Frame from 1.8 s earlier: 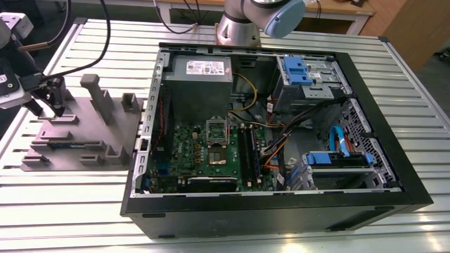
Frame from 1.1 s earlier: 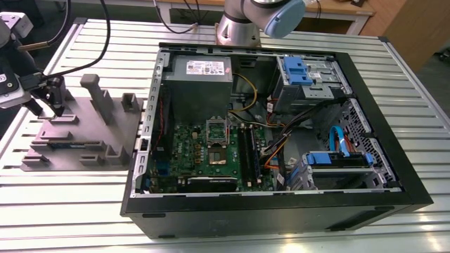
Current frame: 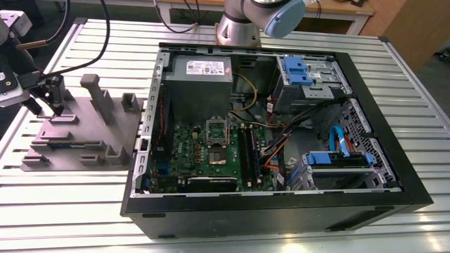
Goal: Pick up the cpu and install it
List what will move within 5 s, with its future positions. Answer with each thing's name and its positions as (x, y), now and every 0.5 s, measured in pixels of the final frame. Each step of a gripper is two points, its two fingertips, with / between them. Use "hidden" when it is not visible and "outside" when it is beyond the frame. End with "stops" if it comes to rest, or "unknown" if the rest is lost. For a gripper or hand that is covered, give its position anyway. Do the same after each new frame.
silver square CPU chip: (47, 112) (47, 112) (46, 111) (46, 111) (45, 110) (45, 110) (45, 109) (44, 108) (43, 107) (42, 106) (39, 103)
gripper: (62, 115)/(44, 115) (62, 115)/(43, 115) (61, 114)/(43, 114) (61, 114)/(42, 114) (60, 113)/(42, 113) (60, 113)/(41, 113) (60, 112)/(41, 112) (59, 112)/(40, 112) (58, 111)/(40, 111) (57, 109)/(38, 109) (55, 107)/(36, 107)

